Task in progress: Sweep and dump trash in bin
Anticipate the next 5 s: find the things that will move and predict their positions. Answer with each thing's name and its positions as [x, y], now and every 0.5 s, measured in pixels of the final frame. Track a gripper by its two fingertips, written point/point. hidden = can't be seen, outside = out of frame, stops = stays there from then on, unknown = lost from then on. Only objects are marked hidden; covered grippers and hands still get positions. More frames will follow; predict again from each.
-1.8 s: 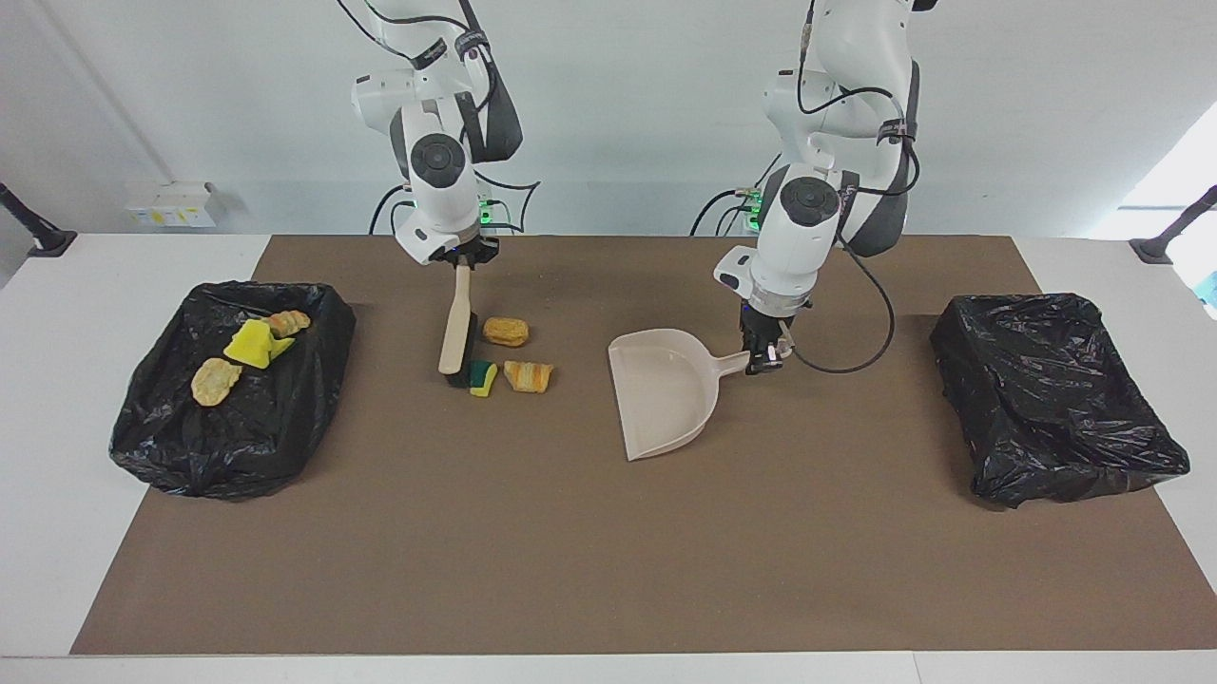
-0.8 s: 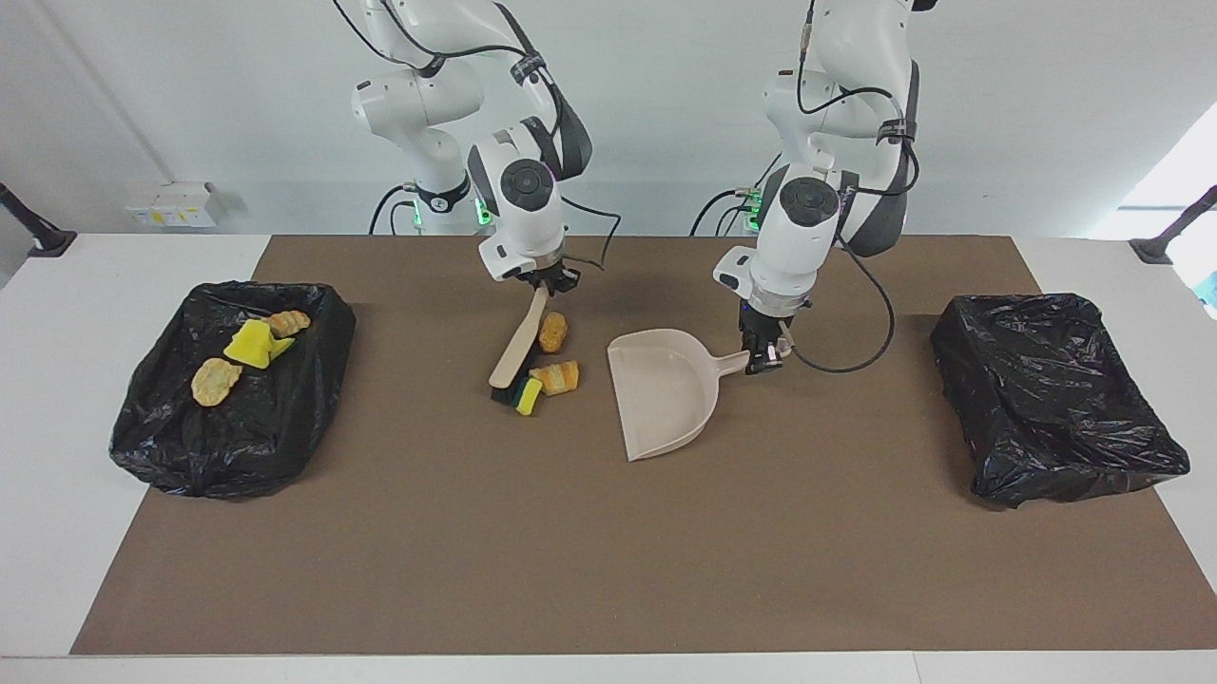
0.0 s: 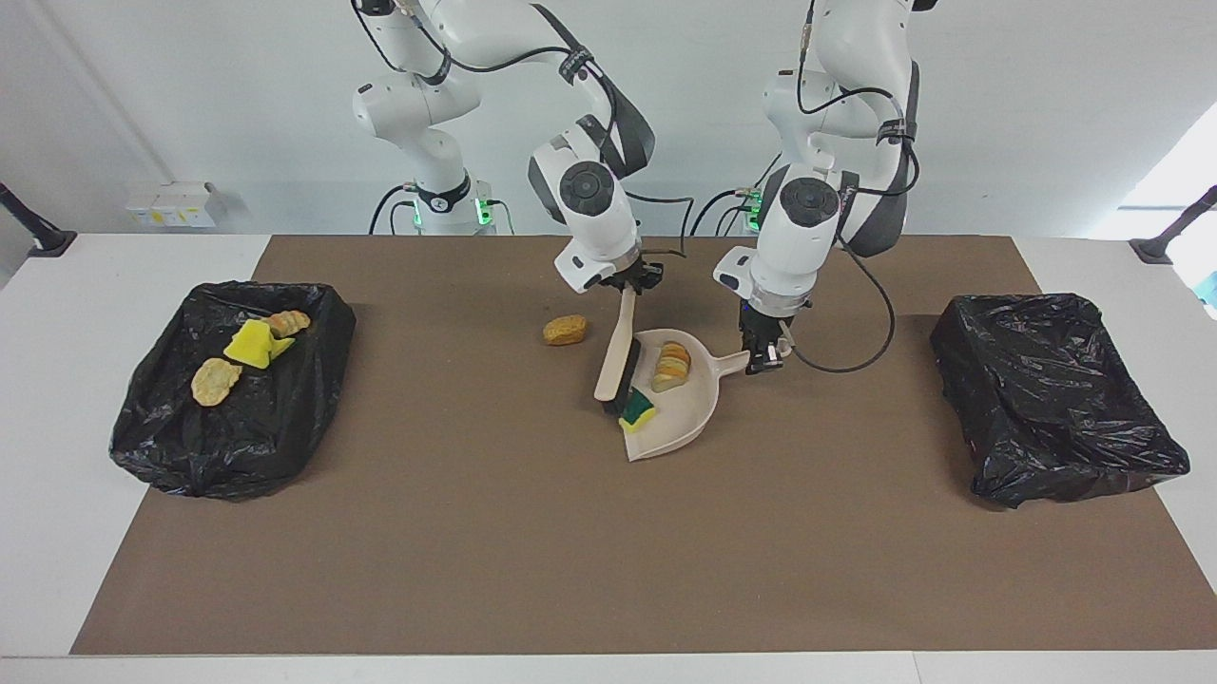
beige hand brush: [620, 353] [595, 336] [541, 288] [553, 287] [590, 324] [633, 325] [607, 312] [612, 297] [633, 289] stops
beige dustpan: [667, 388] [667, 388] [667, 388] [669, 382] [669, 382] [671, 386] [693, 406] [762, 422] [915, 405] [1060, 373] [1101, 341]
yellow and green sponge: [637, 410] [652, 408] [652, 408] [650, 403] [650, 403] [665, 416] [697, 436] [779, 452] [940, 434] [1089, 401] [1125, 369]
striped croissant piece: [671, 365] [671, 365] [671, 365] [673, 359] [673, 359] [682, 370] [700, 386] [763, 396] [904, 379] [1047, 349] [1088, 322]
golden brown nugget: [565, 331] [565, 331] [565, 331] [565, 331] [600, 353] [656, 381] [671, 400] [735, 417] [889, 409] [1036, 383] [1069, 351]
robot's left gripper: [746, 359]/[751, 374] [746, 359]/[751, 374] [746, 359]/[751, 374] [749, 359]/[753, 374] [748, 358]/[752, 373] [747, 356]/[753, 371] [756, 359]/[765, 373] [805, 361]/[818, 374] [949, 323]/[967, 334] [1099, 289]/[1121, 298] [1157, 257]/[1177, 268]
robot's right gripper: [623, 291]/[637, 292] [604, 268]/[618, 270] [583, 230]/[594, 237] [597, 238]/[607, 246] [621, 271]/[632, 276] [627, 269]/[640, 267] [579, 254]/[593, 251] [585, 242]/[599, 239] [617, 242]/[629, 241] stops

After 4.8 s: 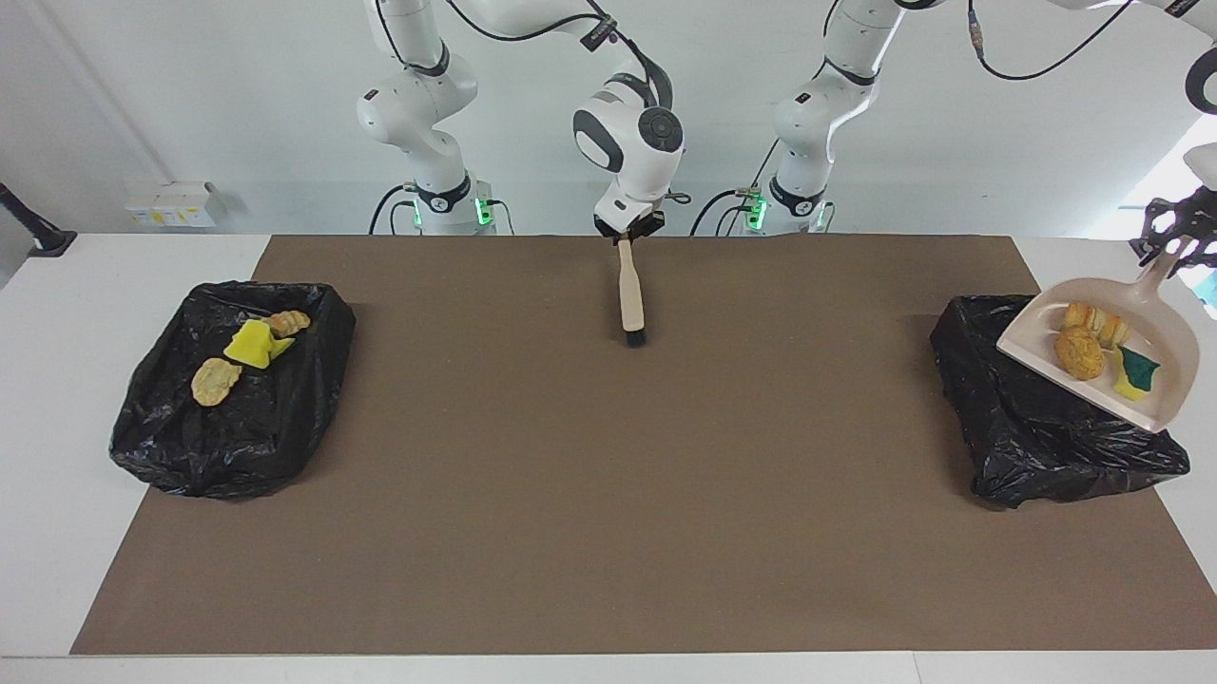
beige dustpan: [1103, 348] [1098, 328] [1098, 319] [1117, 323] [1121, 337] [1104, 356] [1007, 377] [872, 391] [729, 411] [656, 429] [624, 437]
yellow and green sponge: [1133, 372] [1111, 363] [1081, 374] [1054, 386] hidden hidden [1048, 384] stops
striped croissant piece: [1093, 325] [1079, 317] [1053, 326] [1041, 339] hidden hidden [1042, 348] stops
golden brown nugget: [1080, 352] [1050, 349] [1018, 349] [1005, 349] [1005, 348] [1004, 348] hidden [1004, 348] stops
robot's left gripper: [1149, 263]/[1171, 273] [1167, 254]/[1185, 267] [1196, 255]/[1212, 271] outside outside outside [1111, 295]/[1131, 310] [929, 300]/[949, 311] [756, 316]/[776, 322] [637, 354]/[655, 357] [616, 356]/[634, 357]
robot's right gripper: [616, 242]/[628, 242] [616, 243]/[628, 242] [617, 243]/[629, 243] [616, 243]/[633, 243] [618, 240]/[662, 239] [605, 239]/[654, 238] [538, 234]/[595, 227] [426, 251]/[491, 242] [352, 249]/[421, 246] [277, 242]/[347, 244] [266, 239]/[335, 244]

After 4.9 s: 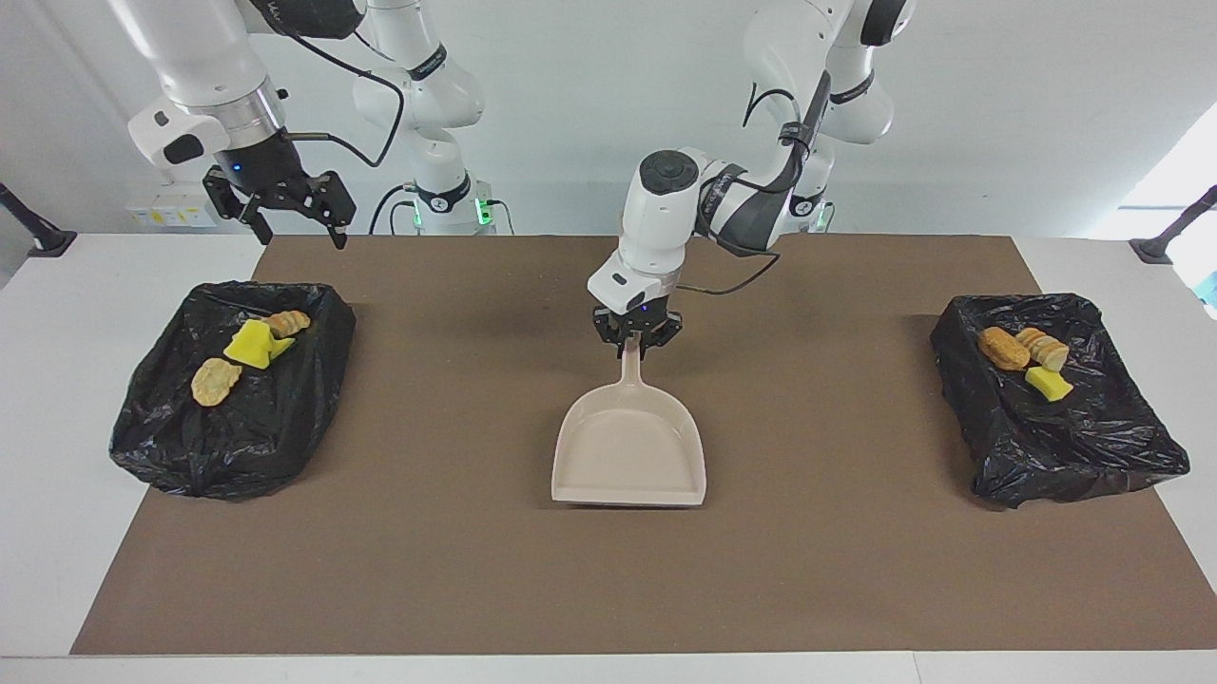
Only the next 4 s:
beige dustpan: [629, 439] [605, 431] stops
robot's left gripper: [620, 356]/[638, 357] [605, 353]/[622, 355] [607, 357]/[624, 360] [623, 352]/[674, 352] [730, 333]/[785, 326] [827, 311]/[886, 307] [896, 303]/[956, 302] [932, 279]/[994, 279] [956, 221]/[1025, 223]

